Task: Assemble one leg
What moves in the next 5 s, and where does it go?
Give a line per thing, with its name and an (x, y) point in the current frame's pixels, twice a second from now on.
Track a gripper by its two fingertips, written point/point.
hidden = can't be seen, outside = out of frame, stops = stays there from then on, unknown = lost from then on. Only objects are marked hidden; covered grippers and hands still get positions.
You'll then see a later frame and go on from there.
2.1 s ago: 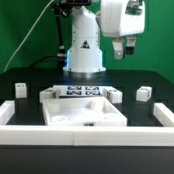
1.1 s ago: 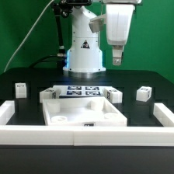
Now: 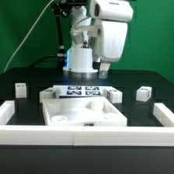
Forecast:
white square tabletop: (83, 115) (83, 115) (83, 115) (82, 115) (81, 115) (80, 115) (84, 115) (105, 116) (124, 117) (127, 118) (127, 119)
gripper: (98, 79)/(92, 72) (82, 97)/(77, 87) (82, 98)/(78, 88) (80, 110)/(77, 99) (81, 108)/(79, 101) (80, 105)/(79, 104) (80, 105)/(80, 104) (107, 106)/(106, 105) (124, 107)/(124, 106) (126, 109)/(124, 105) (128, 113)/(122, 102)

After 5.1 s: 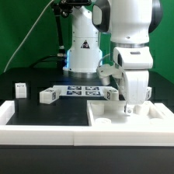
gripper: (128, 113)/(122, 102) (129, 93)/(126, 85) (125, 82)/(128, 76) (119, 81)/(134, 78) (124, 83)/(147, 81) (127, 82)/(152, 81) (130, 82)/(153, 82) (127, 81)/(150, 82) (127, 81)/(150, 83) (128, 83)/(151, 85) (132, 87)/(154, 89)

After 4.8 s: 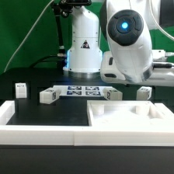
white table leg with tags: (144, 94) (143, 94) (143, 94) (142, 94) (143, 84) (144, 75) (139, 75) (132, 69) (136, 69) (146, 71) (150, 76)
gripper: (130, 86)/(152, 88) (131, 90)/(153, 92) (134, 91)/(151, 93) (138, 91)/(147, 93) (136, 80)/(146, 80) (138, 67)/(148, 67) (134, 73)/(144, 73) (123, 61)/(134, 60) (133, 67)/(144, 66) (143, 66)/(154, 66) (142, 70)/(153, 69)

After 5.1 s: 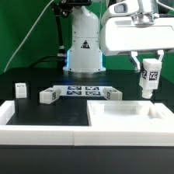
white table leg with tags: (150, 77) (161, 84) (161, 86) (161, 94) (161, 102) (159, 105) stops
gripper: (143, 71)/(154, 71) (152, 77)/(165, 76) (151, 80)/(163, 79) (151, 87)/(164, 86) (152, 95)/(165, 93) (149, 99)/(162, 98) (142, 100)/(169, 98) (141, 97)/(170, 95) (142, 90)/(171, 87) (141, 91)/(170, 84) (146, 92)/outside

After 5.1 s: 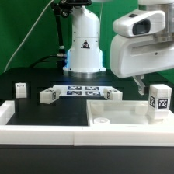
gripper: (147, 94)/outside (149, 95)/outside (144, 99)/(172, 94) (149, 99)/(167, 96) (152, 99)/(166, 97) (154, 98)/(169, 99) (159, 97)/(171, 101) (164, 97)/(171, 101) (156, 96)/outside (146, 97)/outside (142, 99)/outside

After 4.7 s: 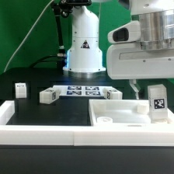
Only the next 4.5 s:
white table leg with tags: (158, 105) (158, 105) (158, 105) (159, 106) (162, 107) (163, 107) (161, 107) stops
gripper: (144, 99)/outside (140, 100)/(172, 96) (149, 99)/(166, 97) (151, 98)/(166, 99) (156, 98)/(166, 101) (160, 97)/(162, 101) (161, 95)/(166, 104) (152, 94)/outside (145, 98)/outside (149, 100)/(171, 101)

